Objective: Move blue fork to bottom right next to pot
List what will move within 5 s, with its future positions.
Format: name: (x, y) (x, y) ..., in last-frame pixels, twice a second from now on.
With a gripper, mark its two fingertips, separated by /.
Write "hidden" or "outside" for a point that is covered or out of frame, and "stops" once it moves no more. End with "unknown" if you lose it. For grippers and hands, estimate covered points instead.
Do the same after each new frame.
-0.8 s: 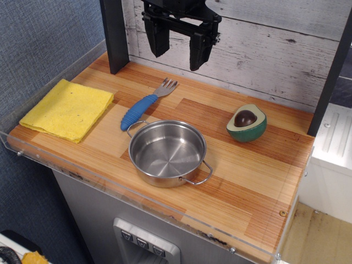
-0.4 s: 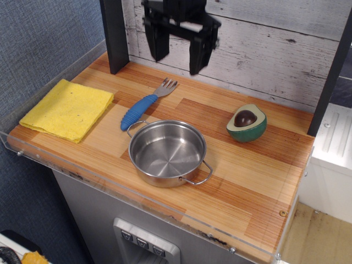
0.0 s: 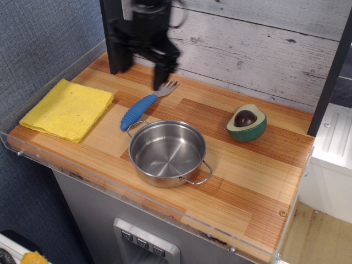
fork with blue handle: (147, 103) (147, 103) (147, 103) (147, 103) (147, 103) (147, 103) (138, 97) (121, 86) (130, 83) (146, 111) (190, 146)
black robot gripper: (124, 70)/(158, 89) (113, 85)/(145, 98) (102, 100)/(133, 107) (116, 100)/(146, 109) (128, 107)/(155, 117) (134, 106)/(153, 115) (128, 101)/(143, 107) (111, 91)/(128, 95) (119, 89)/(138, 94) (134, 119)/(157, 125) (177, 156)/(201, 163)

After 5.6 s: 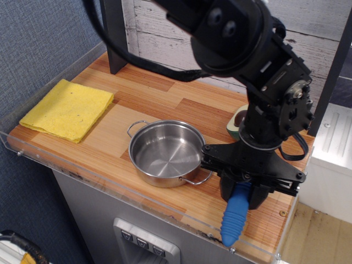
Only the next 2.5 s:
fork with blue handle: (243, 187) (274, 168) (272, 168) (257, 177) (240, 181) (233, 183)
black robot gripper: (228, 200)/(254, 208) (259, 181)/(286, 188) (257, 178)/(282, 186) (244, 185)/(267, 193) (221, 166)/(259, 177) (216, 129)/(261, 135)

